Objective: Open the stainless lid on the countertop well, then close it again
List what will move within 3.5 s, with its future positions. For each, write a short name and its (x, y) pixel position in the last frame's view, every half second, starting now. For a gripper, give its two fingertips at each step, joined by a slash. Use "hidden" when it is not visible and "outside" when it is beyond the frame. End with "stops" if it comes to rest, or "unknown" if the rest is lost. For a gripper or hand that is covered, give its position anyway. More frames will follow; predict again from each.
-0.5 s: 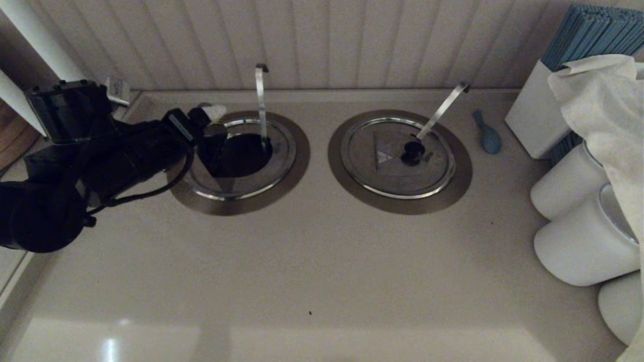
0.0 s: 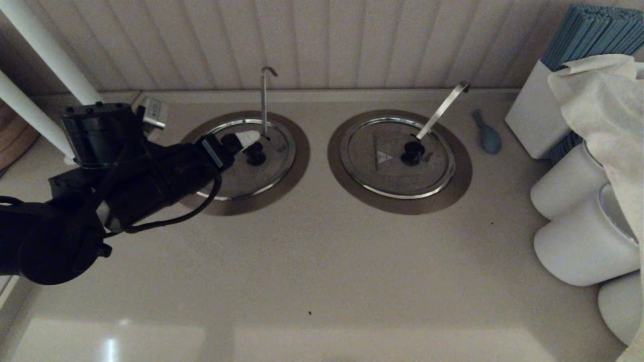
robot's left gripper: (223, 162)/(257, 136) (214, 149)/(252, 127) (193, 170)/(218, 170) (18, 224)/(21, 224) outside outside outside outside

